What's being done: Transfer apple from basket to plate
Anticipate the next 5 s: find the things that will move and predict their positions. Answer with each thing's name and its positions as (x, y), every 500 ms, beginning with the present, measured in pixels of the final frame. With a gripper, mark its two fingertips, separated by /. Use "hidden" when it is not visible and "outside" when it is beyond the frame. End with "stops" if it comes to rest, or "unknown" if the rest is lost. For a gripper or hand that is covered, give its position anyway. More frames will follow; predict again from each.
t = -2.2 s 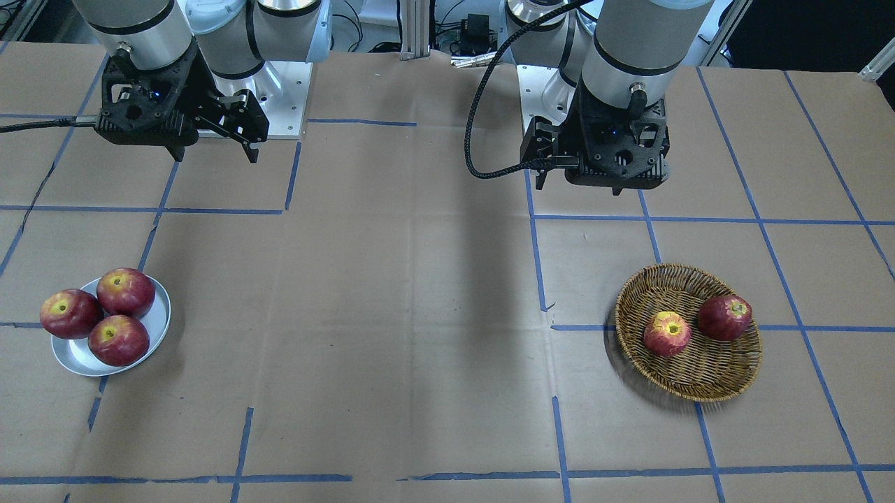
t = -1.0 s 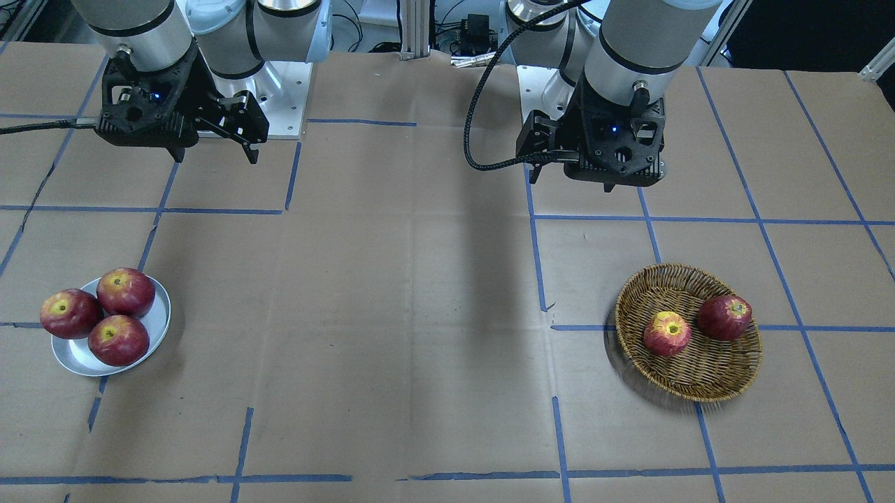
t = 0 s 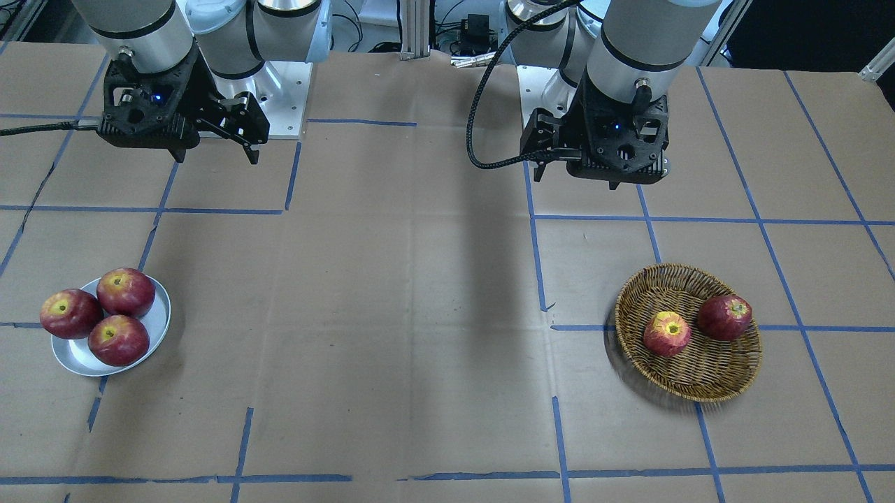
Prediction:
red-yellow apple: (667, 334) (667, 334) (667, 334) (667, 334) (667, 334) (667, 334) (667, 334) (667, 334) (614, 327) (535, 316) (457, 306)
robot's left gripper: (608, 184)/(540, 176) (636, 210)/(569, 208) (659, 267)/(597, 265) (697, 304)/(642, 296) (703, 331)/(650, 319) (691, 331)/(642, 320) (686, 337)/(639, 326) (679, 339)/(647, 332) (633, 319)/(601, 318) (509, 292)/(477, 293) (449, 301)/(419, 303)

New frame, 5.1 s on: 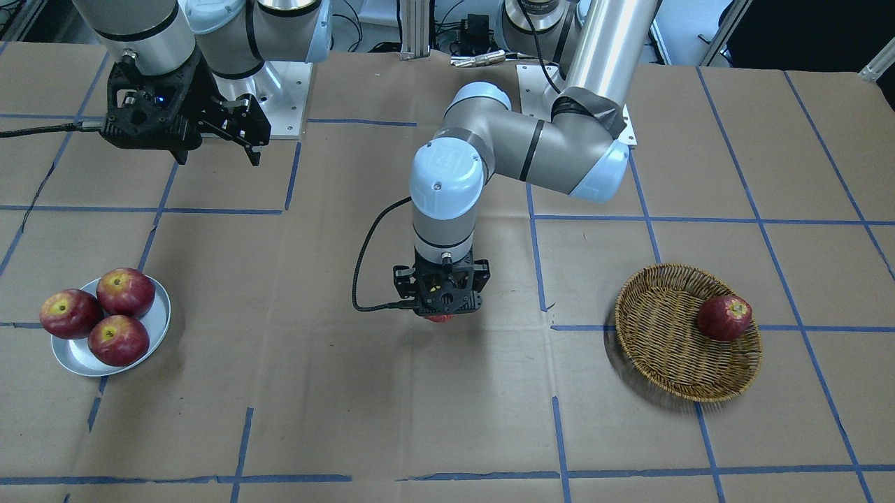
red-yellow apple: (438, 303) (420, 305) (411, 306) stops
robot's left gripper: (443, 304)/(413, 306) (432, 305)/(403, 308) (434, 301)/(391, 305) (442, 282)/(387, 285) (539, 193)/(470, 188) (636, 147)/(563, 140) (646, 153)/(575, 143) stops
robot's right gripper: (255, 161)/(188, 160) (255, 161)/(188, 160) (255, 161)/(189, 160) (255, 161)/(189, 160) (255, 161)/(189, 160) (255, 161)/(188, 160) (253, 162)/(185, 160) (326, 203)/(260, 199) (426, 270)/(366, 265) (441, 301)/(386, 295) (433, 310)/(382, 305)

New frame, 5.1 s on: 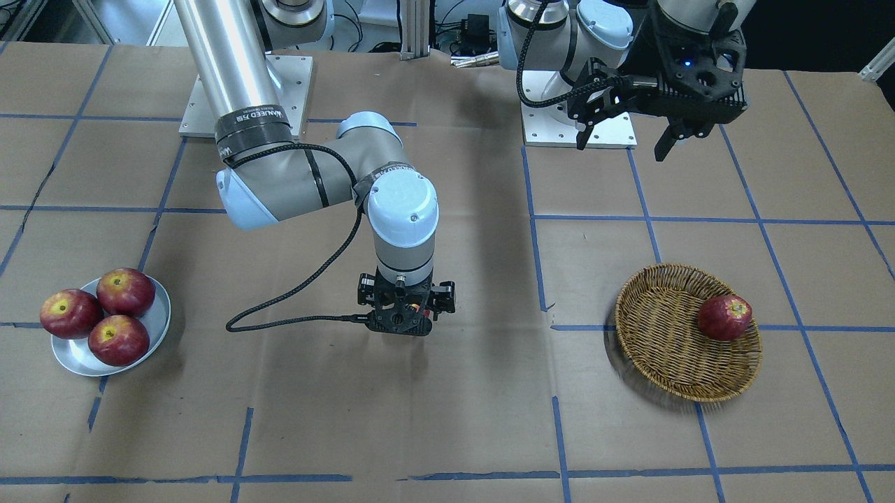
red-yellow apple: (411, 306) hidden hidden hidden (178, 268) (73, 261) (75, 273) (77, 285) (79, 294) stops
robot's right gripper: (433, 313)/(382, 308) (440, 313)/(393, 309) (430, 311)/(402, 309) (350, 288)/(317, 288) (165, 269)/(127, 272) (94, 259)/(58, 266) (106, 270)/(72, 277) (102, 286)/(69, 292) (107, 301)/(75, 308) (109, 298)/(52, 310) (107, 297)/(42, 311)

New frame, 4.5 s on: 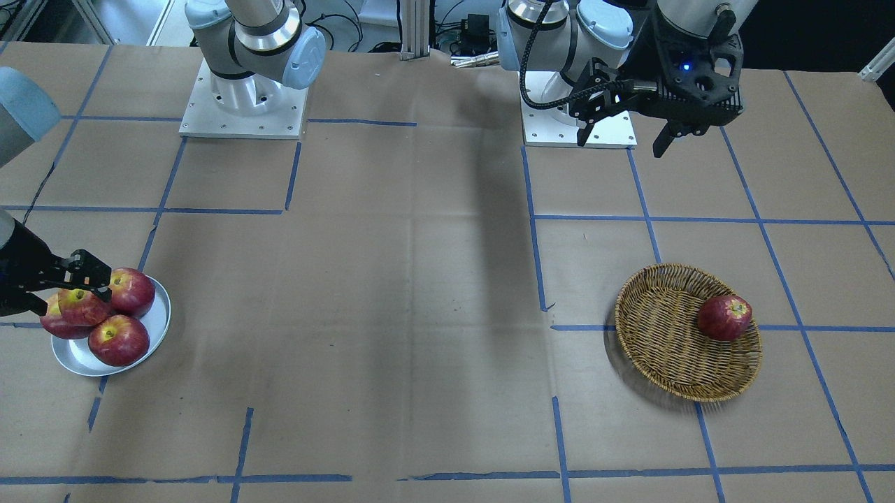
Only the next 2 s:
robot's right gripper: (108, 299)/(49, 311) (109, 295)/(43, 309) (158, 240)/(86, 248) (237, 187)/(166, 187) (247, 160)/(177, 158)

